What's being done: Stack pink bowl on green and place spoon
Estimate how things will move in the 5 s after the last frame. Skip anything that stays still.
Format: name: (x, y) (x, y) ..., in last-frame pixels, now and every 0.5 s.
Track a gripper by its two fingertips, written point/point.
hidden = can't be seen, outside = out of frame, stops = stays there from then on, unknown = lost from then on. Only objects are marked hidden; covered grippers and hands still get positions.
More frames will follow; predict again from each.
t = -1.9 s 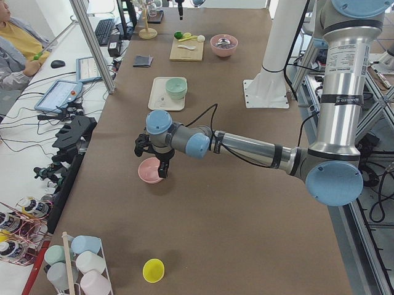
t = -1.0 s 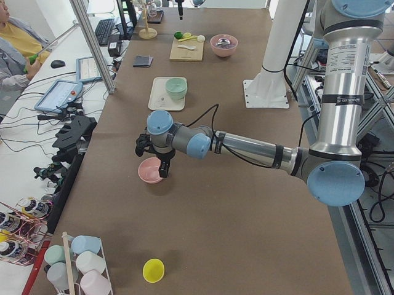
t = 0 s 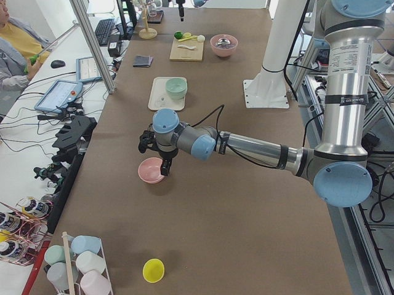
small pink bowl: (151, 170) (151, 170) (151, 170) (151, 170) (151, 170) (151, 170) (151, 170) (151, 170) (151, 170) (151, 169) (145, 137)
left gripper: (164, 176)/(166, 174) (161, 180)/(163, 178) (160, 185)/(162, 183) (163, 189)/(164, 187) (160, 197)/(162, 195) (154, 197)/(156, 194) (146, 192)/(148, 189) (145, 189)/(147, 186) (147, 188)/(149, 185) (149, 185)/(151, 183) (143, 152)/(145, 149)
right gripper: (182, 22)/(182, 20) (182, 22)/(182, 21) (182, 22)/(182, 21) (182, 23)/(182, 21) (181, 20)/(181, 18) (180, 22)/(180, 21) (179, 27)/(179, 26) (179, 31)/(179, 29) (179, 34)/(179, 32) (180, 37)/(180, 35) (179, 38)/(179, 36)

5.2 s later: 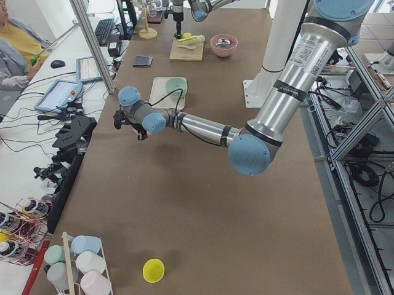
small pink bowl: (143, 126) (152, 100) (161, 76) (166, 77) (172, 78) (175, 79) (176, 84) stops
white spoon: (187, 47) (187, 47) (187, 47) (187, 47) (187, 47) (187, 47) (187, 47) (183, 48) (178, 51) (174, 67) (173, 75)
left gripper: (140, 140)/(143, 138) (151, 111)/(153, 109) (161, 85)/(162, 84) (167, 86)/(168, 84) (172, 86)/(173, 85) (174, 87)/(176, 86) (175, 88)/(176, 86) (174, 94)/(175, 92) (172, 104)/(173, 102) (169, 132)/(171, 129) (167, 142)/(169, 140)
right gripper: (179, 38)/(179, 36) (181, 44)/(181, 42) (183, 49)/(183, 47) (184, 49)/(184, 47) (185, 49)/(185, 47) (185, 49)/(185, 47) (186, 49)/(186, 47) (181, 48)/(181, 47) (175, 50)/(175, 49) (172, 69)/(172, 67) (171, 70)/(171, 68)

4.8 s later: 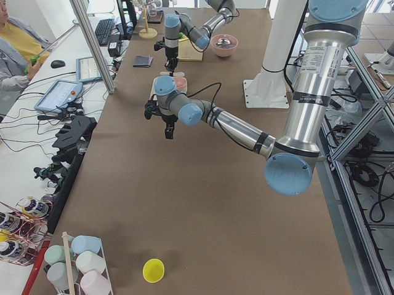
white spoon: (174, 74) (172, 76) (171, 79) stops
left gripper: (169, 139)/(171, 136) (165, 145)/(167, 143) (160, 152)/(164, 150) (156, 158)/(161, 158) (147, 181)/(153, 181) (147, 187)/(153, 187) stops
right gripper: (171, 76)/(171, 74) (170, 64)/(170, 63) (169, 53)/(169, 52) (168, 42)/(168, 40) (177, 25)/(177, 23) (180, 20)/(180, 19) stops

